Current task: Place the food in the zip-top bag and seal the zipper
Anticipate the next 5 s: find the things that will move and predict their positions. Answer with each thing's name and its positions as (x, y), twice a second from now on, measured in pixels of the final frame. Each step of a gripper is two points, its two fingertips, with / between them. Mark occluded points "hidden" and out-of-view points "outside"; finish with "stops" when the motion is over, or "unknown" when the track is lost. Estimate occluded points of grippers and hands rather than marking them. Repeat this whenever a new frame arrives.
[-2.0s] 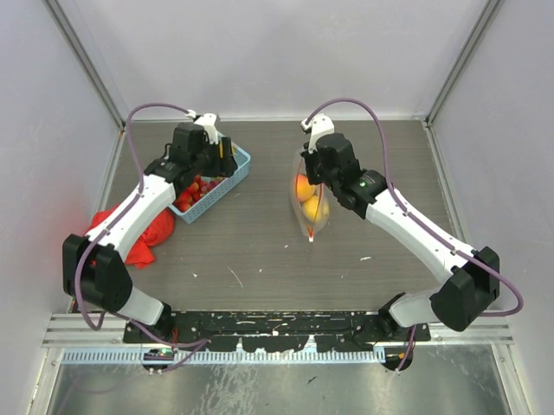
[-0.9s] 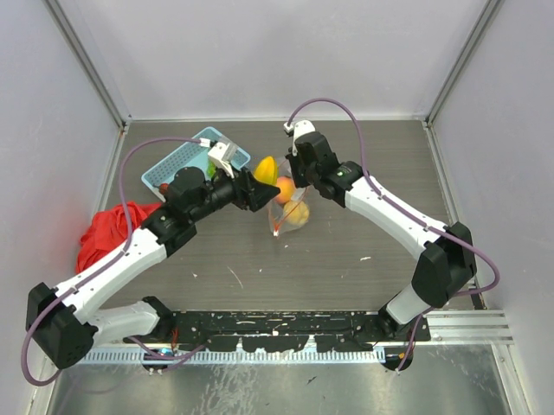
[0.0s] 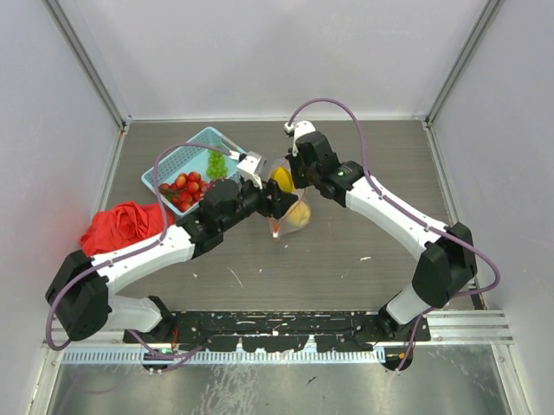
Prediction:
clear zip-top bag: (290, 198) (291, 200) (293, 202) (295, 204) (295, 204) (296, 205) (296, 206) (295, 201) (292, 194) (297, 196) (307, 207)
orange peach: (286, 190) (288, 191) (290, 191) (288, 193) (288, 193) (289, 194) (289, 194) (289, 195) (285, 195) (288, 201) (299, 212)
round yellow fruit: (298, 214) (301, 214) (303, 213) (304, 213) (305, 213) (305, 214) (306, 215) (302, 217) (295, 218) (303, 218) (325, 217)
yellow starfruit: (281, 181) (286, 198) (289, 212) (292, 220) (292, 223) (292, 223) (292, 224) (293, 224) (290, 223) (300, 224) (320, 227)
robot's left gripper: (278, 187)/(295, 195) (269, 196)/(289, 203) (267, 195)/(291, 203) (261, 204)/(285, 210) (259, 217)/(282, 221) (271, 214)/(282, 216) (280, 211)/(280, 211) (282, 207)/(283, 207) (282, 203)/(283, 203) (275, 196)/(279, 196) (257, 198)/(274, 198)
robot's right gripper: (294, 175)/(294, 175) (291, 177)/(291, 176) (291, 177)/(291, 177) (291, 175)/(291, 175) (291, 177)/(291, 177) (292, 179)/(292, 179) (289, 181)/(299, 177) (292, 185)/(312, 181) (298, 204)/(312, 201) (316, 183)/(317, 183) (309, 195)/(309, 195)

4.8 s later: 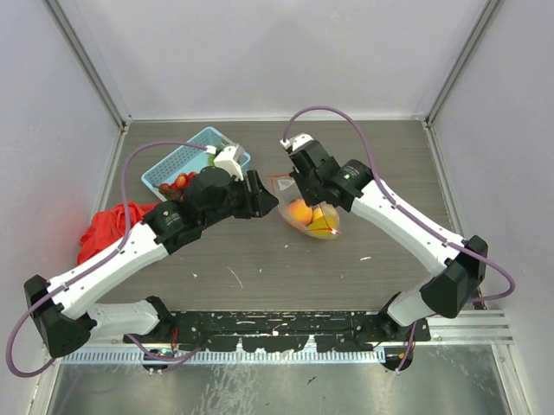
orange peach: (299, 212) (299, 212) (300, 209) (301, 201) (299, 201) (288, 201) (300, 204) (307, 199) stops
round yellow fruit: (325, 217) (325, 218) (325, 217) (325, 213) (323, 214) (310, 214) (324, 212) (331, 210) stops
yellow starfruit: (321, 227) (317, 228) (314, 227) (313, 222) (311, 222) (301, 223) (316, 222) (320, 218) stops
robot's left gripper: (261, 199)/(276, 199) (262, 203)/(278, 202) (275, 202)/(276, 202) (273, 199)/(274, 199) (272, 200)/(273, 200) (266, 197)/(270, 197) (240, 179)/(248, 178) (212, 165)/(225, 160) (198, 156)/(217, 152) (203, 159)/(222, 155) (207, 164)/(222, 162)
robot's right gripper: (310, 194)/(310, 194) (309, 195)/(309, 195) (317, 196)/(318, 196) (330, 180)/(330, 180) (329, 183)/(329, 183) (325, 186)/(326, 186) (328, 180)/(328, 180) (331, 179)/(332, 179) (330, 181)/(331, 181) stops

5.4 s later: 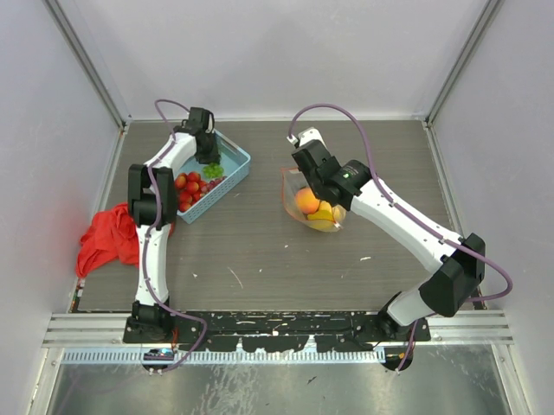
clear zip-top bag: (312, 201) (312, 201) (312, 201) (310, 201) (308, 200) (308, 200) (307, 201) (306, 204) (305, 206) (304, 207) (301, 203)
round yellow fruit: (332, 212) (332, 212) (332, 212) (329, 211) (330, 210) (330, 210) (328, 213) (327, 214) (326, 215) (325, 216) (320, 220)
yellow starfruit: (320, 220) (319, 220) (319, 220) (318, 220) (317, 217) (317, 217) (315, 218) (314, 220) (312, 221) (309, 222) (301, 221)
green grape bunch: (214, 165) (212, 159) (214, 153) (232, 161) (253, 179) (276, 209) (292, 220) (292, 209) (292, 204) (292, 203) (290, 197)
robot's left gripper: (212, 163)/(217, 162) (211, 158)/(214, 157) (215, 147)/(218, 147) (237, 151)/(240, 151) (255, 170)/(257, 169) (280, 201)/(282, 200) (294, 212)/(297, 211) (289, 197)/(292, 195) (287, 194)/(290, 192) (289, 194)/(292, 192) (287, 183)/(293, 179)
robot's right gripper: (326, 183)/(326, 183) (326, 183)/(326, 182) (326, 183)/(326, 182) (322, 181)/(323, 181) (317, 184)/(318, 183) (315, 184)/(315, 184) (311, 186)/(311, 186) (308, 189)/(308, 189) (305, 190)/(306, 190) (303, 192)/(304, 192) (302, 193)/(302, 193)

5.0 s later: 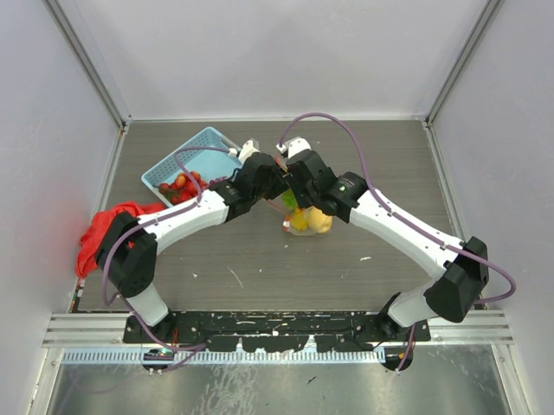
orange peach: hidden (312, 206) hidden (312, 206) (311, 206) (310, 207) hidden (313, 200) (302, 204) (299, 206) (308, 204)
round yellow fruit: (319, 220) (321, 226) (325, 220) (326, 218) (326, 218) (321, 221) (309, 227) (324, 221) (321, 223) (319, 225) (328, 223)
yellow starfruit: (300, 220) (300, 225) (311, 226) (313, 226) (313, 226) (307, 229) (299, 234) (307, 229) (303, 229) (299, 229) (307, 228)
green grape bunch: (290, 196) (293, 203) (290, 210) (290, 212) (290, 212) (286, 212) (280, 215) (292, 203) (289, 204) (286, 206) (295, 205)
robot's left gripper: (286, 183)/(293, 178) (282, 187)/(295, 179) (271, 188)/(285, 180) (248, 215)/(262, 208) (261, 221)/(268, 218) (275, 208)/(276, 208) (284, 201)/(285, 200) (277, 209)/(278, 209) (275, 206)/(275, 206) (271, 208)/(272, 208) (270, 209)/(275, 207)
robot's right gripper: (301, 194)/(302, 194) (300, 195)/(300, 195) (301, 194)/(302, 194) (302, 194)/(302, 194) (302, 194)/(302, 194) (305, 192)/(305, 192) (317, 190)/(317, 189) (314, 189)/(314, 188) (322, 184)/(323, 184) stops

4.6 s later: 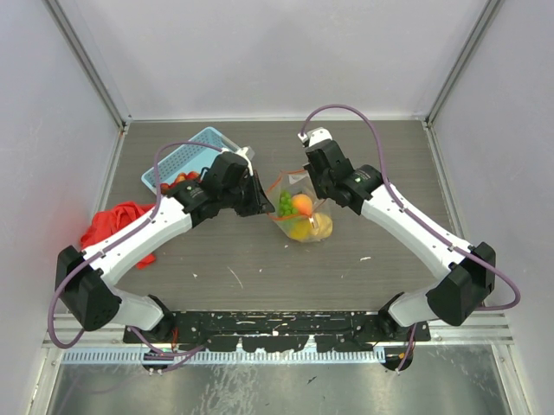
clear zip-top bag: (300, 206) (310, 206) (319, 207) (318, 207) (317, 207) stops
orange peach: (300, 206) (310, 203) (318, 200) (317, 200) (313, 203) stops
round yellow fruit: (320, 226) (331, 220) (342, 213) (342, 213) (338, 214) stops
yellow starfruit: (299, 229) (311, 227) (324, 225) (324, 225) (322, 227) stops
green grape bunch: (287, 206) (297, 207) (306, 210) (306, 211) (304, 214) stops
red grape bunch: hidden hidden hidden (210, 185) (210, 185) (211, 184) (213, 181) (215, 179) (213, 174) (221, 171) (238, 183)
robot's left gripper: (272, 208)/(273, 208) (268, 208)/(275, 206) (240, 189)/(259, 185) (205, 152)/(230, 151) (200, 165)/(220, 169) (202, 182)/(219, 186) (210, 188)/(222, 190) (218, 184)/(220, 184) (216, 168)/(217, 168) (223, 162)/(224, 161) (241, 166)/(242, 165)

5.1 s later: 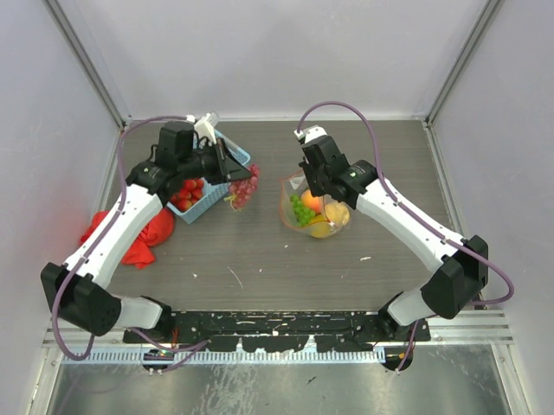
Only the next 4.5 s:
clear zip-top bag: (313, 206) (313, 206) (312, 207) (309, 208) (304, 208) (302, 207) stops
round yellow fruit: (337, 214) (336, 214) (334, 214) (331, 217) (325, 222) (321, 225) stops
yellow starfruit: (319, 227) (319, 227) (317, 228) (313, 229) (305, 230) (300, 231) stops
green grape bunch: (301, 211) (301, 211) (301, 214) (298, 214) (294, 212) (291, 209) (290, 208) stops
red grape bunch: (243, 188) (270, 212) (283, 209) (293, 203) (294, 199) (296, 201) stops
robot's left gripper: (248, 174)/(250, 174) (277, 198)/(278, 198) (296, 207)/(297, 207) (296, 191)/(298, 190) (293, 183)/(295, 181) (294, 190)/(298, 187) (290, 190)/(300, 186) (278, 188)/(291, 183) (254, 208)/(268, 204) (267, 217)/(272, 216)
robot's right gripper: (317, 184)/(317, 184) (314, 184)/(315, 184) (313, 185)/(314, 185) (311, 187)/(311, 186) (304, 189)/(305, 189) stops

